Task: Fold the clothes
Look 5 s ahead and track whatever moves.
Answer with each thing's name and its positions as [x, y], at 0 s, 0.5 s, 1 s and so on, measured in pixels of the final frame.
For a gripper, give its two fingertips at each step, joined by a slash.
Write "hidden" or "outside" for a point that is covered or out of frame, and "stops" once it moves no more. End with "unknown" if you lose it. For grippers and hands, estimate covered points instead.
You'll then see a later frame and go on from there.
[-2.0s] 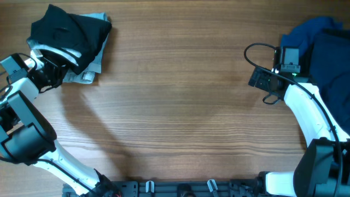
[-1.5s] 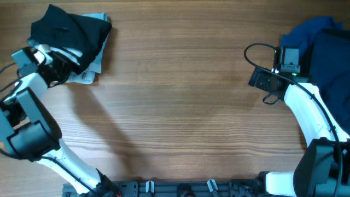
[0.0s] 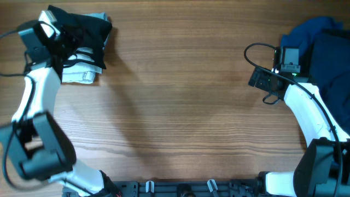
robot's left gripper: [85, 32]/[86, 30] [102, 55]/[102, 55] [62, 16]/[63, 14] [60, 50]/[60, 50] [56, 52]/[56, 52] [38, 34]/[39, 15] [51, 55]/[51, 29] stops
robot's right gripper: [256, 78]/[281, 88] [256, 78]/[281, 88] [256, 78]/[281, 88] [256, 78]/[281, 88] [256, 78]/[281, 88] [256, 78]/[281, 88] [256, 78]/[281, 88] [268, 63]/[296, 75] [306, 91]/[341, 103] [285, 97]/[310, 107] [267, 94]/[293, 97]

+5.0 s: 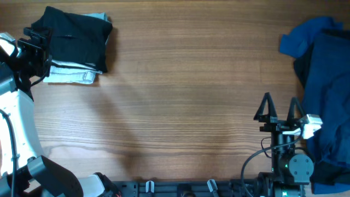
robot's left gripper: [50, 55]/[51, 30] [50, 55]/[51, 30] [50, 55]/[51, 30] [50, 55]/[51, 30] [53, 57]/[54, 32] [100, 91]/[111, 75] [115, 119]/[128, 107] [98, 105]/[113, 95] [94, 102]/[108, 94] [91, 105]/[113, 100] [89, 105]/[118, 104]
robot's right gripper: [267, 94]/[293, 97] [255, 99]/[282, 101] stops

